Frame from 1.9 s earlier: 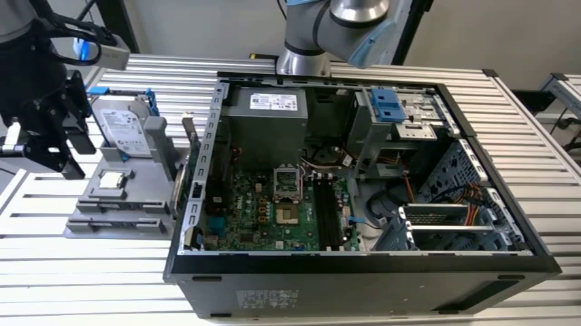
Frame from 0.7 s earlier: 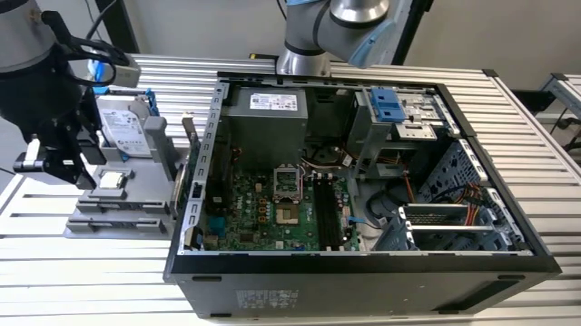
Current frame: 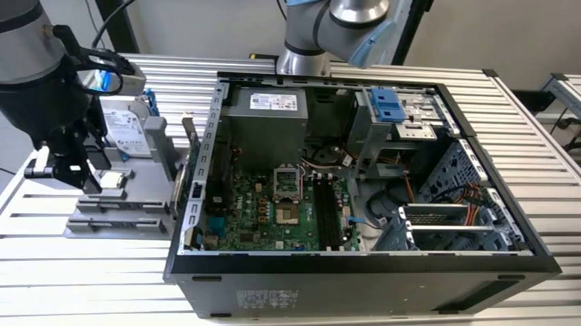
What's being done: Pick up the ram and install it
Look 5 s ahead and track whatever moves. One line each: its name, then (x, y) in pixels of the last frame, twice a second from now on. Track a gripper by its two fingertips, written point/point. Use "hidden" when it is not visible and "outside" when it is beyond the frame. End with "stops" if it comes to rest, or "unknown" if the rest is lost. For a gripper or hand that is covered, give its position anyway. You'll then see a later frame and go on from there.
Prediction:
gripper: (103, 150)/(83, 201) (104, 155)/(84, 205) (106, 158)/(87, 208) (107, 156)/(89, 206) (109, 160)/(91, 210) (111, 164)/(91, 213) (111, 170)/(92, 220) (112, 173)/(93, 223) (113, 177)/(94, 227) (115, 181)/(96, 230) (117, 185)/(98, 234)

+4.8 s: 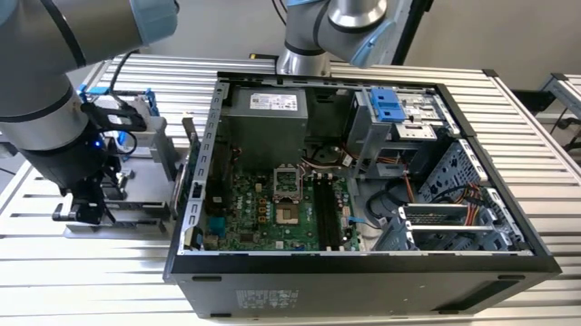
gripper: (116, 183)/(98, 232) (118, 187)/(99, 236) (120, 190)/(100, 239) (121, 194)/(102, 243) (123, 197)/(103, 245) (123, 197)/(104, 245) (123, 197)/(104, 245) (116, 224)/(116, 224) stops

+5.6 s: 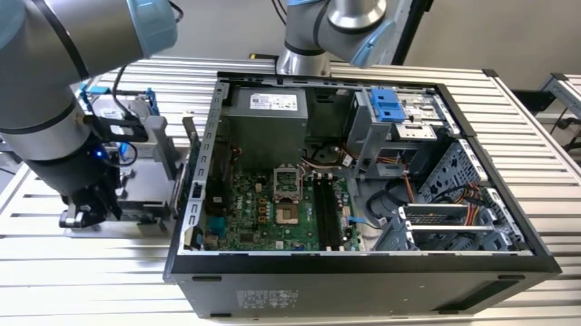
RAM stick: (109, 217) (103, 209) (97, 201) (91, 191) (85, 182) (79, 172) (74, 166) (70, 162) (65, 158) (61, 154) (60, 149)
gripper: (112, 217)/(112, 217) (106, 209)/(106, 209) (101, 200)/(101, 200) (94, 191)/(94, 191) (88, 182)/(88, 182) (80, 171)/(80, 171) (72, 159)/(72, 159) (65, 156)/(65, 156) (63, 156)/(63, 156) (62, 151)/(62, 151) (62, 147)/(62, 147)

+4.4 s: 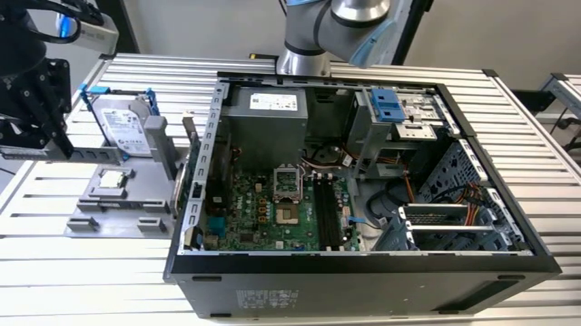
RAM stick: (62, 155) (60, 150) (64, 149) (66, 147) (65, 145) (69, 144) (84, 144) (101, 144) (122, 145) (142, 145) (163, 146)
gripper: (62, 153)/(62, 153) (63, 147)/(63, 147) (65, 147)/(65, 147) (72, 147)/(72, 147) (69, 143)/(69, 143) (74, 143)/(74, 143) (93, 143)/(93, 143) (114, 143)/(114, 143) (133, 144)/(133, 144) (153, 144)/(153, 144) (173, 144)/(173, 144)

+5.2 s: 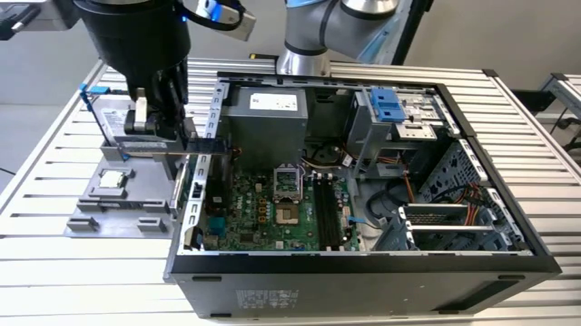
RAM stick: (172, 146) (191, 146) (211, 146) (230, 146) (248, 146) (265, 146) (283, 146) (302, 146) (321, 147) (336, 147) (350, 147)
gripper: (180, 144)/(180, 144) (199, 145)/(199, 145) (218, 145)/(218, 145) (237, 145)/(237, 145) (256, 146)/(256, 146) (274, 146)/(274, 146) (292, 146)/(292, 146) (310, 146)/(310, 146) (327, 147)/(327, 147) (344, 147)/(344, 147) (362, 147)/(362, 147)

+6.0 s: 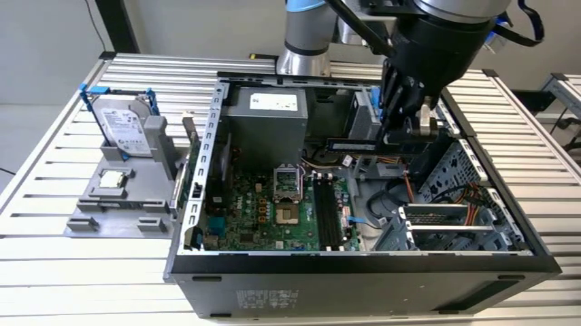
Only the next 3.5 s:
RAM stick: (379, 147) (378, 145) (377, 139) (374, 135) stops
gripper: (382, 147)/(382, 147) (381, 146)/(381, 146) (379, 139)/(379, 139) (377, 133)/(377, 133) stops

